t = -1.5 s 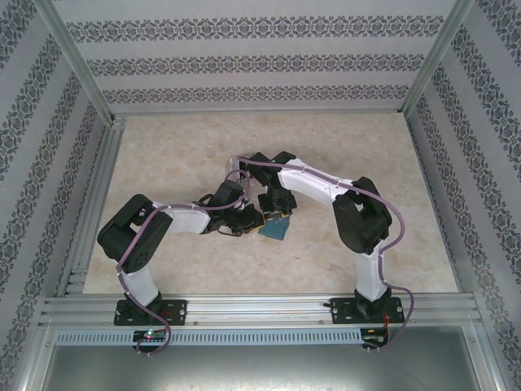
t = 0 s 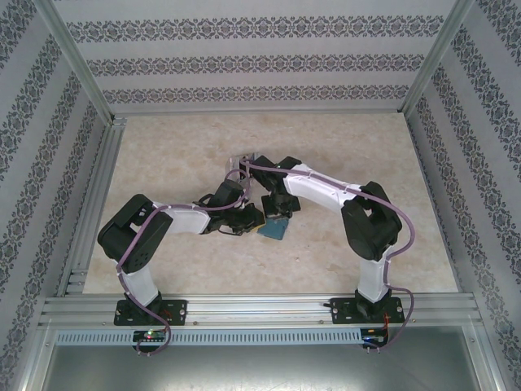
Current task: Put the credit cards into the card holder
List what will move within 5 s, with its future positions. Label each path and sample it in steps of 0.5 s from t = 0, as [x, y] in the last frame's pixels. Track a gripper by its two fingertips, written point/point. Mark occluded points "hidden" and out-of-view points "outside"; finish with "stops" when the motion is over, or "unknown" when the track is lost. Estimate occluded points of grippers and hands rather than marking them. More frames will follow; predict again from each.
teal card holder wallet: [274, 223] [274, 223] [273, 223] [273, 222] [273, 222] [273, 222] [273, 222] [273, 222] [275, 222] [289, 221] [296, 221]
robot's left gripper: [264, 224]/[266, 223] [265, 224]/[267, 223] [265, 224]/[267, 223] [265, 224]/[267, 223] [265, 224]/[267, 223] [265, 224]/[267, 223] [265, 223]/[267, 222] [264, 224]/[266, 223] [260, 225]/[261, 224] [245, 209]/[249, 206] [188, 186]/[200, 179]
robot's right gripper: [280, 217]/[280, 217] [273, 218]/[274, 218] [274, 219]/[274, 219] [274, 219]/[274, 219] [274, 220]/[274, 220] [273, 221]/[274, 221] [274, 222]/[274, 222] [274, 223]/[274, 223] [270, 224]/[270, 224] [269, 219]/[274, 219] [294, 189]/[312, 188]

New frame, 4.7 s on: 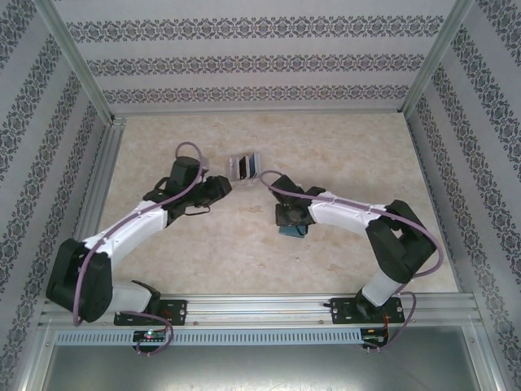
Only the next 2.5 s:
robot's left gripper: [224, 191]/[231, 187] [152, 187]/[174, 174] [116, 209]/[142, 192] [127, 199]/[154, 188] [153, 188]/[181, 187] [156, 183]/[183, 183]
robot's right gripper: [282, 218]/[294, 218] [323, 171]/[350, 173] [349, 179]/[379, 183] [340, 177]/[369, 179] [338, 177]/[366, 177] [337, 177]/[365, 177]

